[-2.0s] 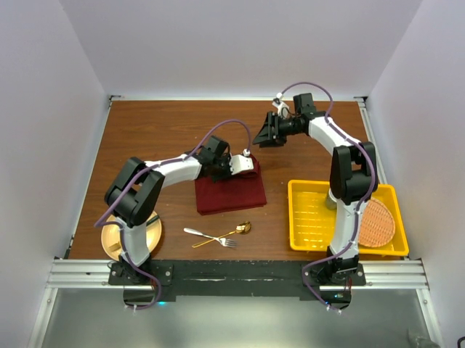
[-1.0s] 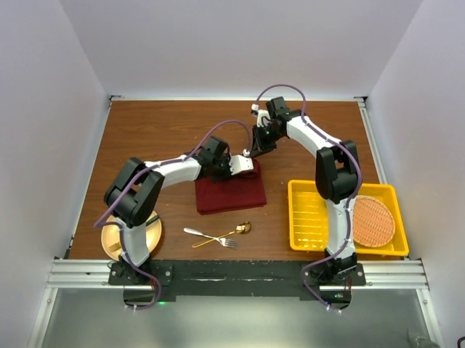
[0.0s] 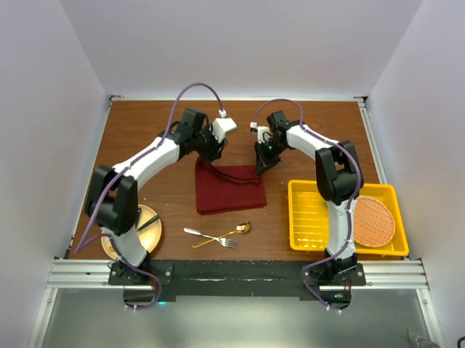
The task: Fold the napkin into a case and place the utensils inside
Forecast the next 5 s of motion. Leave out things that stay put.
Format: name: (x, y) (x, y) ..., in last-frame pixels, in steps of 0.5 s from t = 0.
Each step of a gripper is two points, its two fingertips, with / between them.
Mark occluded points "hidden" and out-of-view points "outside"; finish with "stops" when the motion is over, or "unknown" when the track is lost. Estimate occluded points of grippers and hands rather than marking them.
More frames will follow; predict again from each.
robot's left gripper: (216, 150)/(220, 156) (213, 161)/(216, 163) (208, 179)/(210, 181) (205, 161)/(208, 169) (210, 175)/(209, 185) (210, 177)/(207, 187) (210, 182)/(210, 182) (210, 175)/(208, 186) (209, 170)/(206, 186) (210, 162)/(207, 180) (209, 167)/(206, 187)

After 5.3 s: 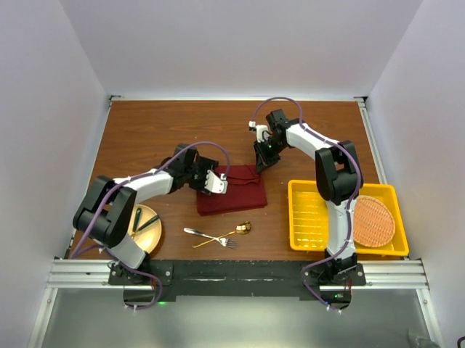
robot's left gripper: (211, 164)/(208, 180) (210, 173)/(210, 173) (213, 175)/(213, 175) (213, 187)/(213, 187) (214, 192)/(214, 192) (212, 174)/(212, 174) (212, 176)/(212, 176) (215, 178)/(215, 178) (214, 185)/(214, 185) stops
robot's right gripper: (257, 172)/(257, 172) (257, 172)/(257, 172) (255, 162)/(255, 162) (255, 164)/(255, 164) (259, 177)/(259, 177) (257, 168)/(257, 168) (259, 167)/(259, 166) (259, 169)/(259, 169) (257, 163)/(258, 162) (246, 153)/(251, 152) (256, 174)/(261, 172)

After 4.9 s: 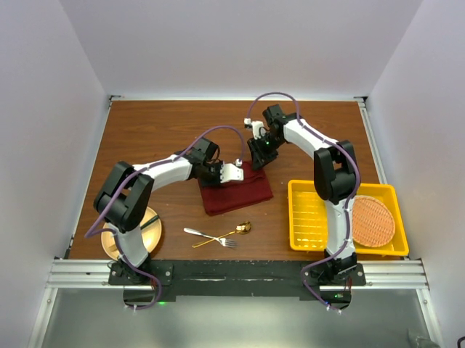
dark red napkin: (235, 188) (235, 187) (235, 187) (236, 188) (233, 184) (229, 180) stops
robot's left gripper: (215, 183)/(215, 183) (216, 181)/(216, 182) (209, 159)/(212, 167) (206, 170)/(208, 172) (205, 169)/(206, 170) (207, 160)/(210, 169) (219, 166)/(219, 178) (219, 169)/(218, 176) (220, 168)/(220, 169) (224, 167)/(224, 167) (226, 170)/(226, 170)

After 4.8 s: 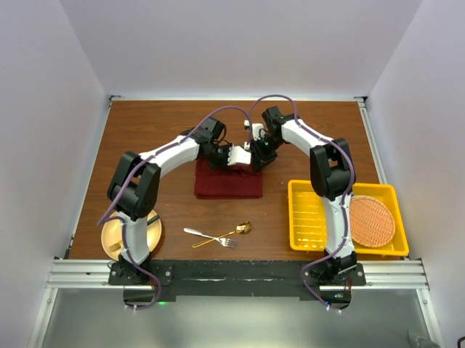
robot's left gripper: (227, 167)/(227, 167) (221, 170)/(220, 174) (220, 170)/(220, 170) (223, 166)/(223, 166) (224, 171)/(224, 171) (223, 175)/(223, 175) (223, 176)/(223, 176) (217, 144)/(219, 149) (228, 151)/(234, 150) (227, 160)/(231, 157) (223, 160)/(227, 157)
robot's right gripper: (254, 171)/(257, 170) (255, 171)/(257, 170) (255, 171)/(257, 170) (255, 170)/(257, 169) (255, 169)/(257, 168) (255, 168)/(258, 167) (256, 170)/(260, 169) (258, 172)/(261, 170) (258, 172)/(261, 170) (258, 170)/(261, 169) (241, 149)/(245, 146)

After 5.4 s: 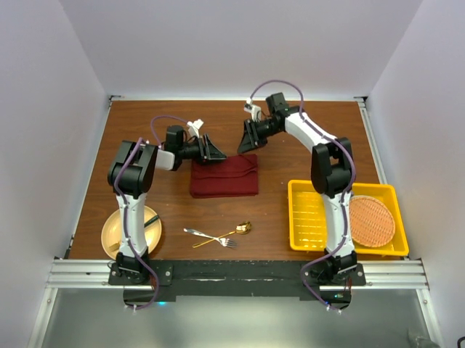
robot's left gripper: (222, 160)/(226, 157) (209, 159)/(213, 155) (208, 145)/(209, 145) (227, 161)/(227, 161) (226, 161)/(226, 161) (226, 161)/(226, 161) (206, 159)/(208, 158) (201, 154)/(202, 154) (213, 173)/(214, 172) (213, 170)/(216, 170) (226, 181)/(227, 193)
robot's right gripper: (238, 152)/(241, 152) (243, 169)/(246, 170) (242, 169)/(244, 169) (243, 169)/(244, 169) (232, 143)/(235, 144) (237, 165)/(239, 167) (238, 165)/(240, 166) (238, 161)/(241, 161) (238, 155)/(241, 155) (245, 166)/(248, 167) (246, 167)/(248, 167)

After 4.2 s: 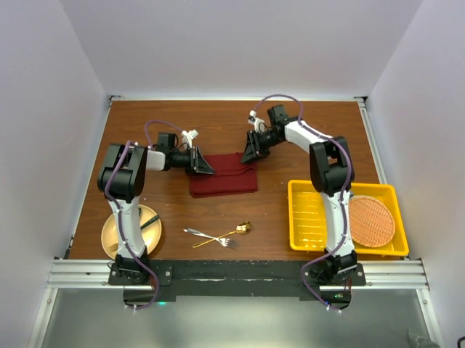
dark red napkin: (223, 175) (224, 176) (224, 177) (225, 178) (224, 177) (224, 178) (227, 183) (228, 183) (227, 183) (228, 181) (227, 174)
robot's left gripper: (213, 172)/(214, 172) (220, 161)/(225, 169) (227, 181)/(226, 193) (230, 190)/(230, 190) (233, 177)/(233, 177) (229, 174)/(229, 175) (220, 179)/(222, 189) (223, 192)/(224, 201) (227, 195)/(227, 204) (226, 196)/(226, 196) (228, 172)/(228, 172)
robot's right gripper: (242, 162)/(245, 162) (246, 166)/(248, 167) (246, 167)/(248, 167) (247, 170)/(249, 169) stops

